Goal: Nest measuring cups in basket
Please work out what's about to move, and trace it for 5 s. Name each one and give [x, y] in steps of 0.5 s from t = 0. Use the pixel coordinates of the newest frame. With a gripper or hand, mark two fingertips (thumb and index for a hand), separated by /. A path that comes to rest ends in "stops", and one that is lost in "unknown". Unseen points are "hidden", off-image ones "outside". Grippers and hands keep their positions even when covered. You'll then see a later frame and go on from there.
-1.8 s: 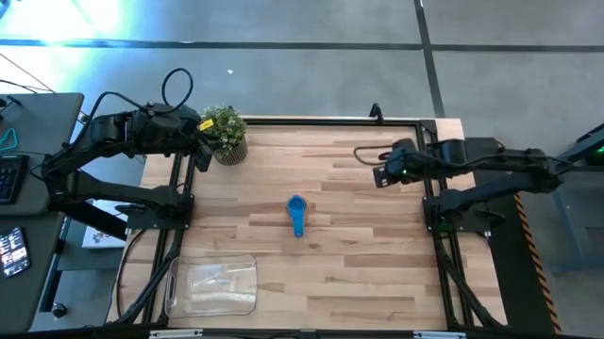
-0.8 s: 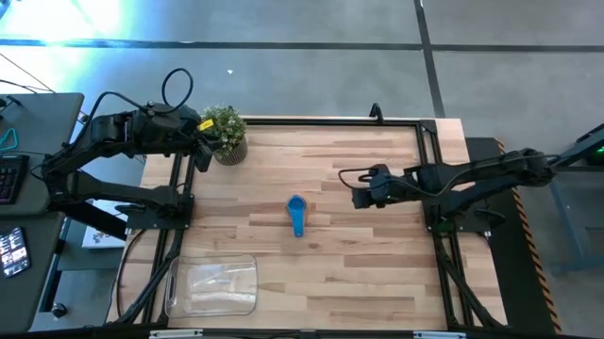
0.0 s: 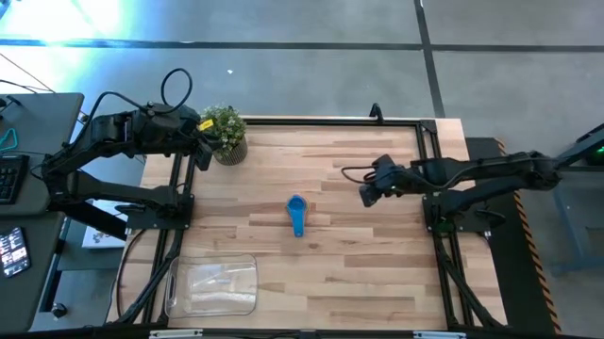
robot's left gripper: [219, 139]/[223, 142] [219, 139]/[223, 142] [220, 139]/[224, 142] [221, 139]/[225, 141] [230, 142]/[235, 142] [251, 141]/[255, 141] [269, 164]/[274, 166] [292, 189]/[296, 192] [299, 201]/[304, 202] [296, 210]/[301, 210] [292, 216]/[304, 217]
robot's right gripper: [360, 188]/[367, 184] [367, 187]/[371, 183] [373, 190]/[373, 183] [379, 198]/[376, 190] [377, 200]/[376, 192] stops

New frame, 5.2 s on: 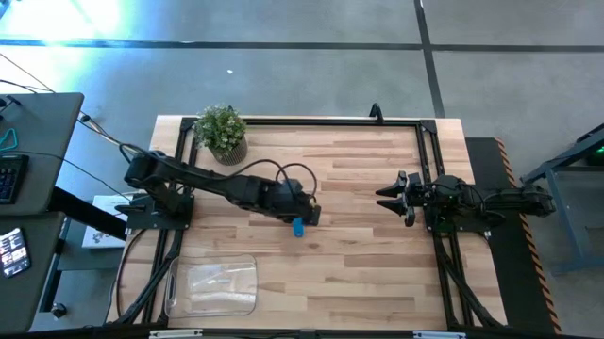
robot's left gripper: [300, 214]/[313, 217] [319, 222]/[330, 225] [312, 226]/[324, 230] [307, 224]/[319, 228] [302, 225]/[314, 230] [295, 226]/[307, 231] [280, 216]/[293, 221] [283, 217]/[299, 224] [284, 220]/[300, 227] stops

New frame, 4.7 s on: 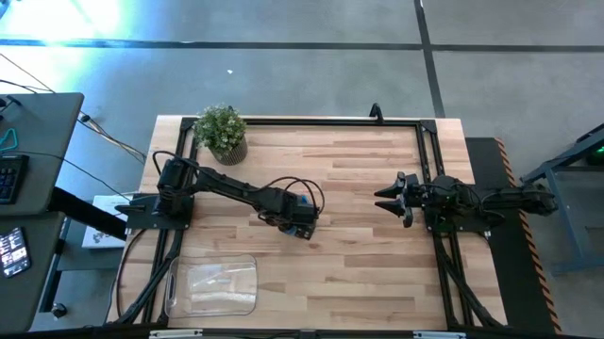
human hand: outside outside outside outside outside outside [564, 200]/[561, 210] [512, 130]/[515, 137] [494, 94]/[496, 102] outside outside

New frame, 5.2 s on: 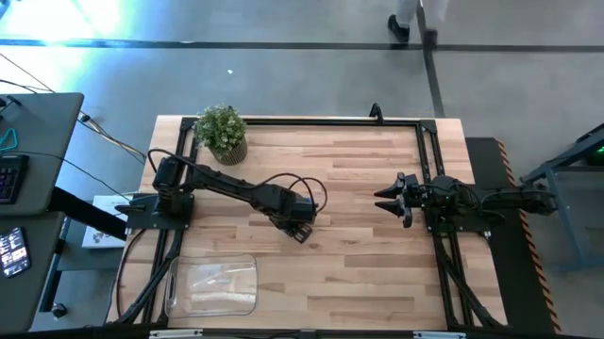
stack of nested measuring cups: [297, 214] hidden hidden [297, 209] [297, 207] [298, 206] hidden [302, 198] [280, 212] [258, 226] [239, 244]
robot's left gripper: [287, 223]/[292, 227] [285, 220]/[292, 225] [288, 218]/[296, 224] [288, 213]/[299, 221] [291, 213]/[298, 219] [292, 214]/[297, 218] [297, 216]/[298, 217] [300, 217]/[301, 218] [294, 217]/[295, 218] [262, 236]/[263, 238] [227, 264]/[228, 266]

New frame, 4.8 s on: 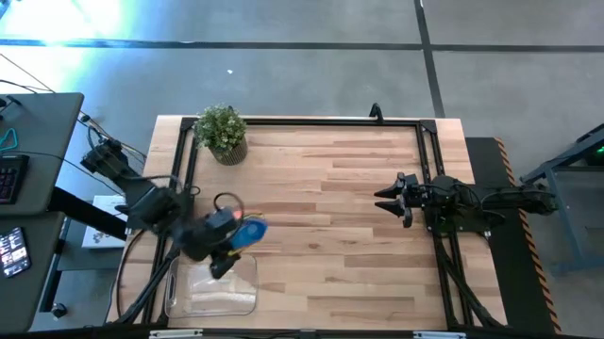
stack of nested measuring cups: [244, 234] [232, 257] [219, 280] [221, 284] [228, 280] [229, 279] [229, 278] [229, 280] [229, 283] stops
robot's left gripper: [240, 254]/[241, 255] [217, 282]/[217, 284] [211, 307]/[212, 308] [215, 307]/[215, 308] [222, 302]/[223, 303] [224, 299]/[225, 300] [223, 298]/[225, 300] [218, 300]/[222, 305] [215, 303]/[221, 308] [210, 308]/[217, 312] [204, 312]/[212, 315]

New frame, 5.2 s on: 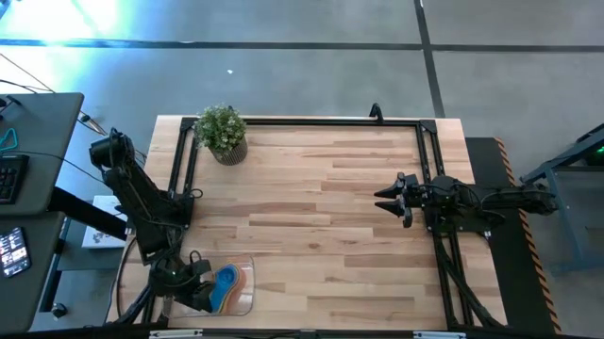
robot's left gripper: [201, 311]/[210, 313] [199, 301]/[209, 304] [185, 285]/[197, 290] [192, 283]/[204, 288] [199, 290]/[211, 295] [203, 293]/[215, 297] [214, 280]/[223, 287] [240, 245]/[241, 258] [249, 203]/[247, 220] [241, 196]/[236, 211] [238, 200]/[233, 215]

